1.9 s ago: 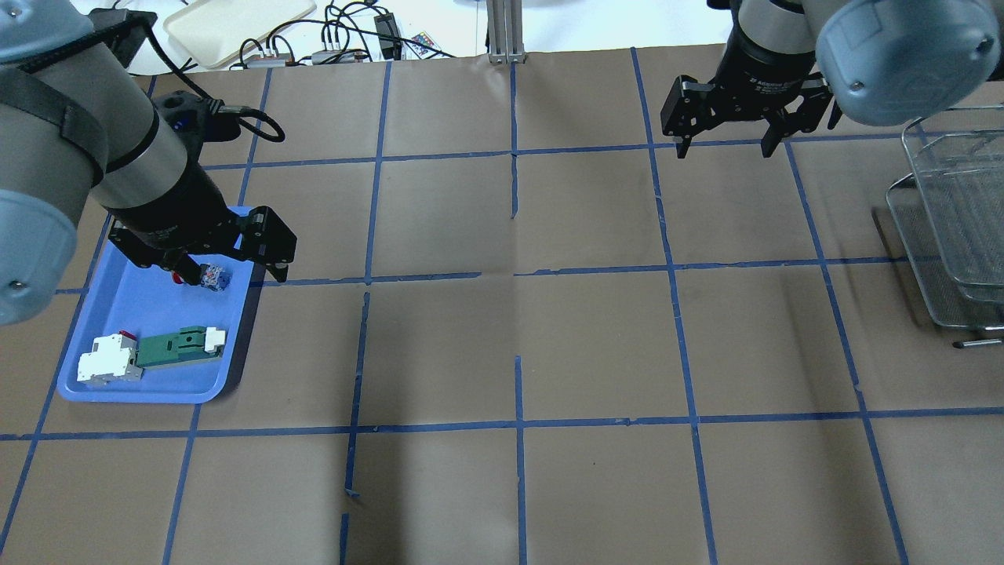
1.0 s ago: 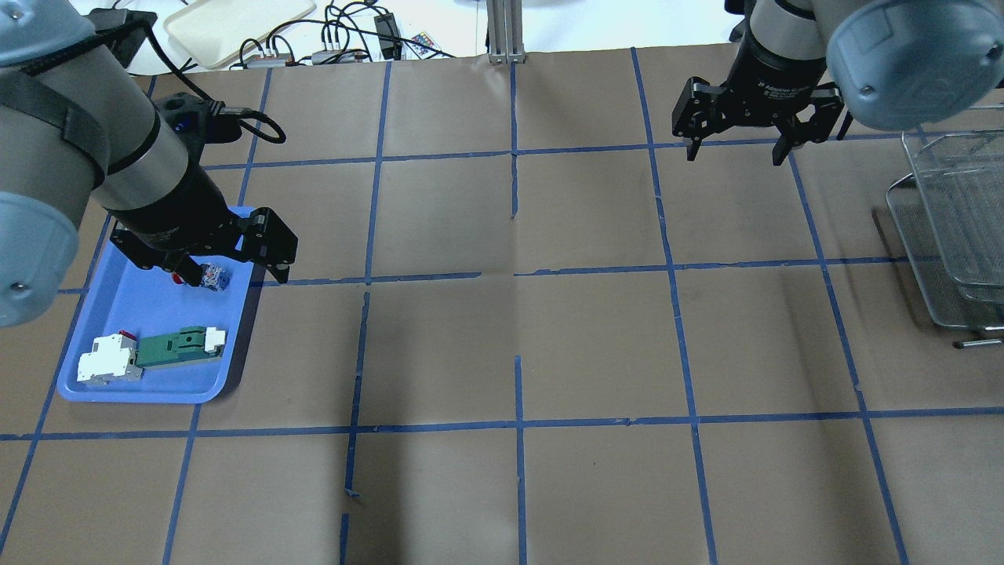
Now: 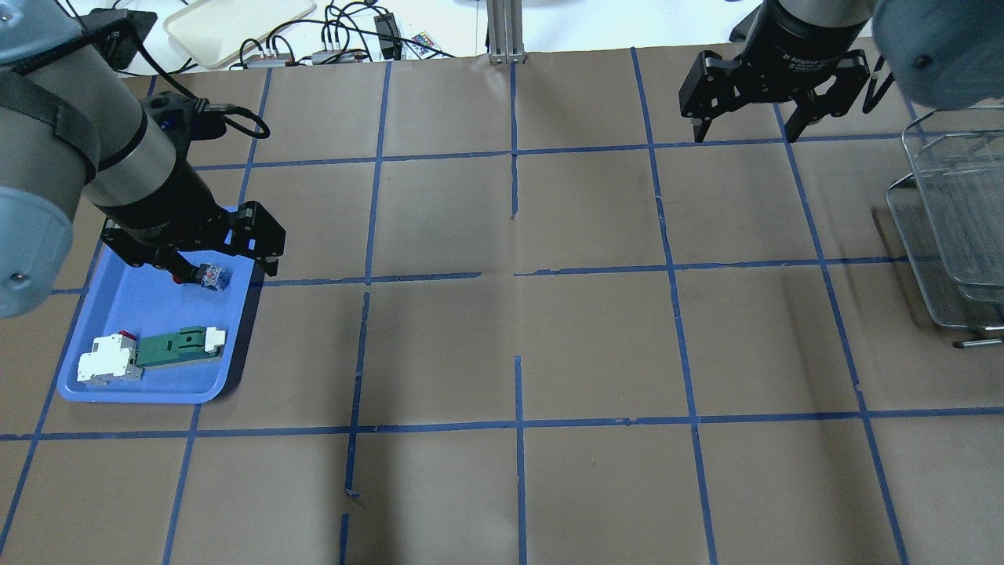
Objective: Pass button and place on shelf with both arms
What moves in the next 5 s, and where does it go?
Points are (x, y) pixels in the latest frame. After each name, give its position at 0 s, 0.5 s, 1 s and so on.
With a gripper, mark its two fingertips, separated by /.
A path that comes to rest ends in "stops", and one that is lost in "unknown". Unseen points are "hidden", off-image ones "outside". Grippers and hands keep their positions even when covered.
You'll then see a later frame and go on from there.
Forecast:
robot's left gripper: (194, 276)/(272, 270) (182, 272)/(260, 263) (115, 270)/(192, 250) (44, 267)/(111, 227) (48, 267)/(93, 216) (103, 260)/(128, 207) (147, 272)/(163, 222) (162, 285)/(177, 236) (170, 293)/(185, 245) (178, 295)/(191, 255) (184, 292)/(194, 263)
robot's right gripper: (702, 135)/(786, 136) (686, 135)/(769, 135) (692, 141)/(775, 138) (714, 143)/(801, 134) (715, 146)/(801, 137) stops

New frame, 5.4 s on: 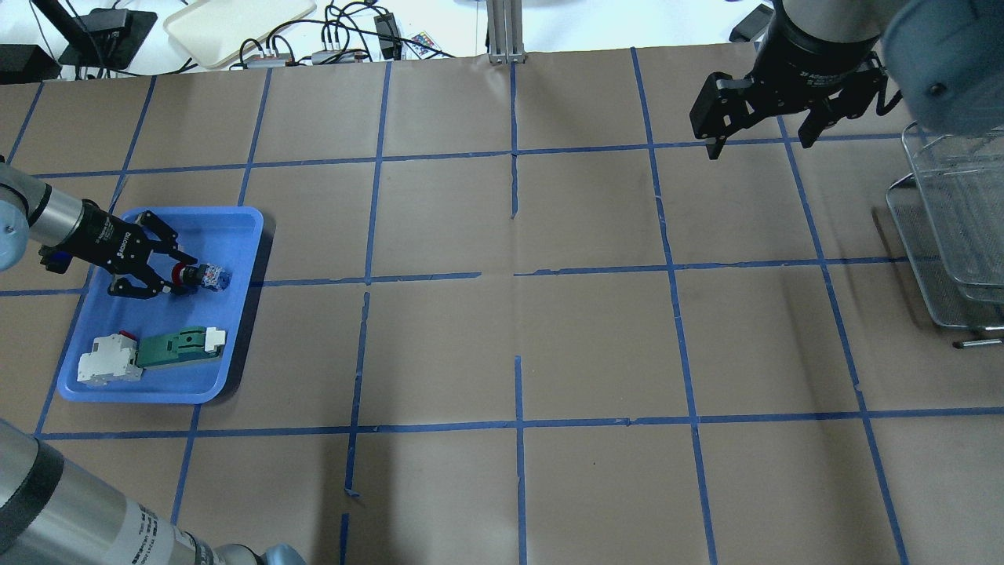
red push button: (199, 276) (199, 278) (194, 279) (185, 255) (266, 197) (401, 168) (514, 168) (577, 184) (627, 198) (649, 202) (652, 200)
robot's left gripper: (185, 292)/(194, 264) (186, 292)/(194, 266) (184, 293)/(192, 273) (177, 270)/(184, 249) (254, 210)/(257, 187) (388, 188)/(388, 165) (500, 191)/(496, 166) (569, 211)/(562, 186) (607, 224)/(599, 198) (626, 229)/(617, 202) (629, 228)/(620, 201)
robot's right gripper: (715, 151)/(801, 141) (713, 140)/(799, 129) (711, 152)/(796, 141) (691, 163)/(774, 160) (702, 171)/(788, 166) (701, 180)/(784, 172) (701, 194)/(768, 161) (707, 214)/(738, 157) (707, 231)/(705, 166) (694, 234)/(677, 167) (693, 244)/(675, 176)

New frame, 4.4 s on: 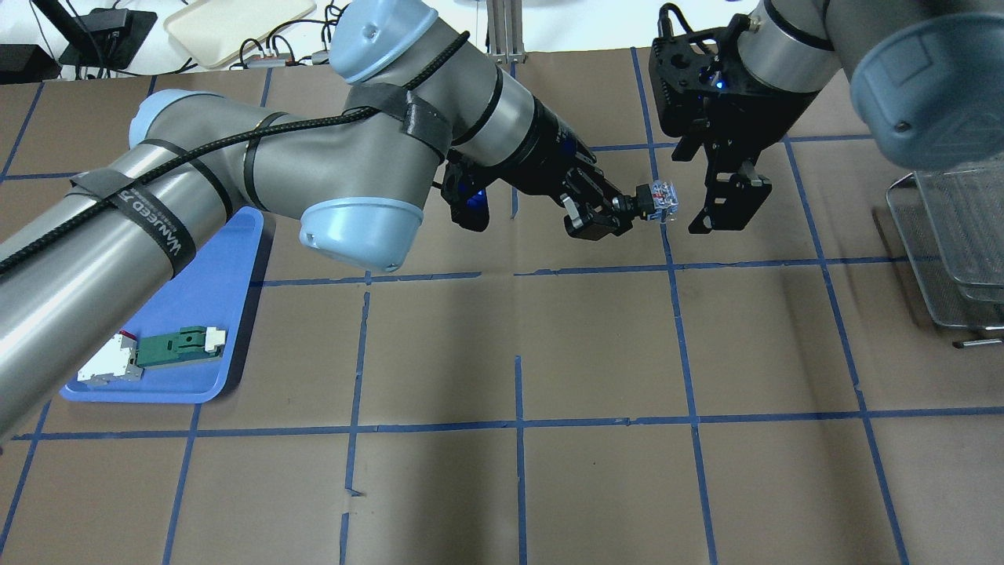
red push button: (648, 202) (652, 201) (654, 198) (654, 195) (652, 193) (651, 192) (651, 191) (686, 188) (829, 187) (955, 196) (999, 214)
robot's left gripper: (624, 228)/(615, 202) (628, 228)/(619, 202) (630, 225)/(621, 198) (630, 223)/(621, 196) (630, 222)/(621, 194) (631, 221)/(621, 193) (632, 225)/(616, 180) (581, 211)/(567, 157) (408, 196)/(414, 142) (222, 228)/(272, 177) (160, 210)/(232, 172)
robot's right gripper: (698, 229)/(683, 162) (693, 244)/(675, 176) (687, 245)/(673, 177) (669, 240)/(656, 173) (665, 217)/(658, 179) (665, 212)/(659, 181) (665, 212)/(659, 182) (697, 205)/(691, 175) (847, 196)/(843, 168) outside/(1002, 170) outside

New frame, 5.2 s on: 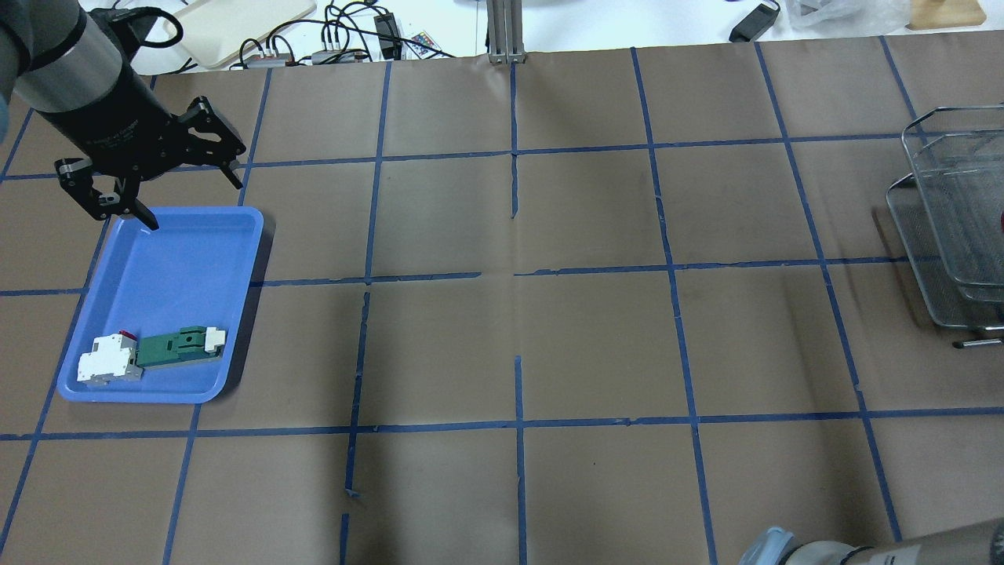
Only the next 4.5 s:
robot's left gripper: (159, 221)/(235, 184) (167, 240)/(248, 223) (187, 240)/(269, 233) (185, 247)/(267, 244) stops
robot's right gripper: outside outside outside outside (960, 224)/(965, 158) (766, 223)/(813, 168) (708, 221)/(788, 184) (735, 217)/(826, 195) (743, 182)/(836, 168) (715, 170)/(804, 159)

